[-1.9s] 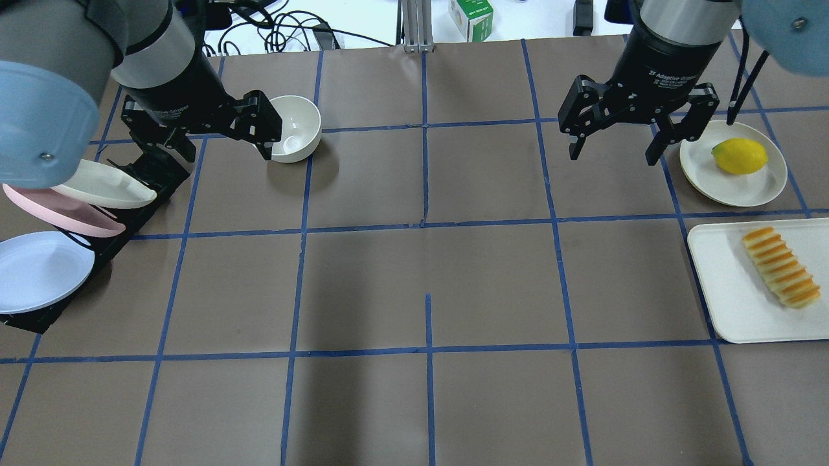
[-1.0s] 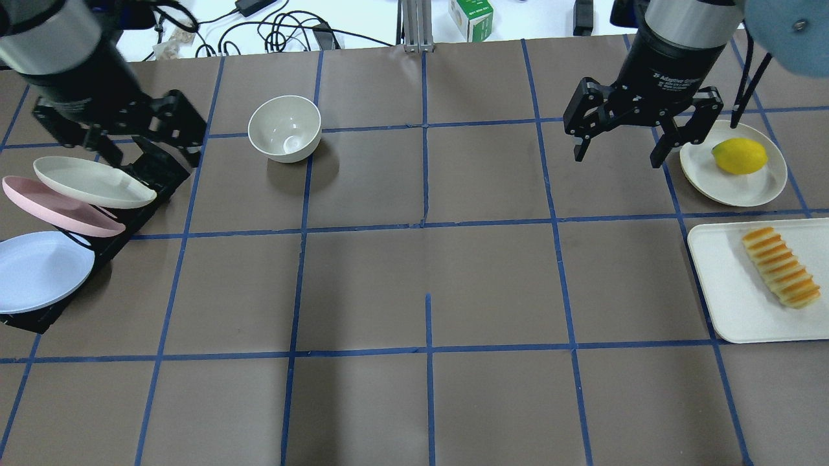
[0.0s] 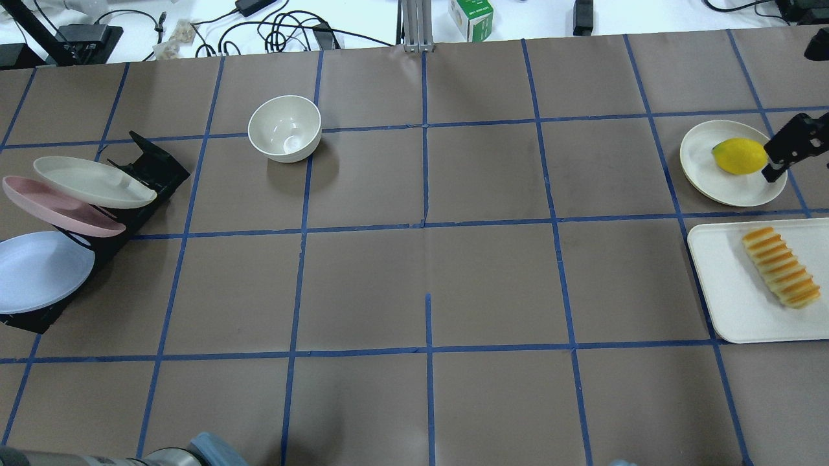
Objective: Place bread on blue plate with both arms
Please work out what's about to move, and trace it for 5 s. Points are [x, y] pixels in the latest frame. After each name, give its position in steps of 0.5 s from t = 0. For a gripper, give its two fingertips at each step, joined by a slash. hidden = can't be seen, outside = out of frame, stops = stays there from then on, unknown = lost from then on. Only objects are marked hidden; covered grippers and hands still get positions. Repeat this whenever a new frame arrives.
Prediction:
blue plate: [36, 272] [36, 272] [36, 272] [36, 272] [36, 272] [37, 273] [32, 275] [17, 278] [12, 274] [142, 222] [297, 190]
ridged golden bread: [781, 267] [781, 267] [781, 267] [781, 267] [781, 267] [779, 268] [788, 258] [801, 221] [803, 167] [749, 135] [694, 128]
robot's left gripper: outside outside outside outside outside outside outside outside outside [96, 206]/[96, 206] [245, 184]/[245, 184]
robot's right gripper: [770, 179]/outside [795, 223]/outside [788, 252]/outside [773, 261]/[814, 243] [761, 271]/[800, 254] [761, 272]/[794, 258] [780, 264]/[791, 259] [808, 224]/[815, 222] [801, 168]/[807, 167] [741, 133]/[748, 133] [691, 126]/[698, 126]

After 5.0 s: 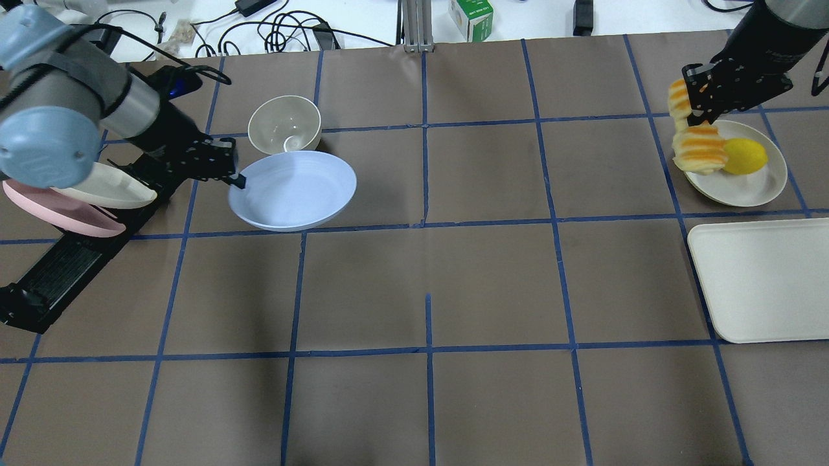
blue plate: [293, 190] [386, 194] [425, 218] [426, 225] stops
ridged golden bread: [696, 128] [656, 131] [604, 136] [549, 152] [491, 177] [448, 207] [430, 225] [432, 234] [433, 229] stops
robot's left gripper: [240, 184]/[240, 184] [340, 192]/[340, 192] [377, 216]/[377, 216] [366, 207]/[377, 205] [288, 172]/[338, 168] [221, 158]/[283, 160] [202, 160]/[269, 158] [201, 159]/[268, 157] [196, 161]/[265, 159] stops
robot's right gripper: [692, 126]/[698, 126] [651, 127]/[658, 127] [603, 129]/[610, 130] [551, 140]/[558, 140] [486, 164]/[491, 164] [440, 194]/[445, 193] [425, 213]/[430, 212] [420, 225]/[433, 224] [406, 219]/[449, 215] [432, 190]/[481, 188] [515, 139]/[572, 144]

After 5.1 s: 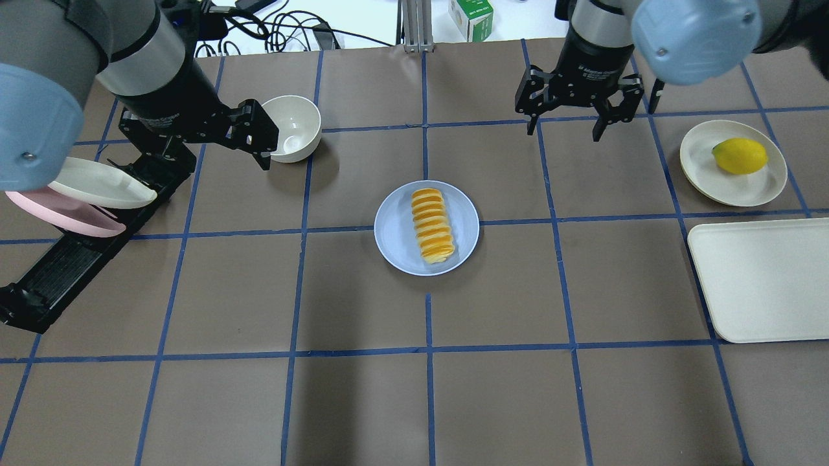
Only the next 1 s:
robot's right gripper: [531, 133]/[590, 139] [588, 113]/[656, 123] [579, 107]/[649, 117]

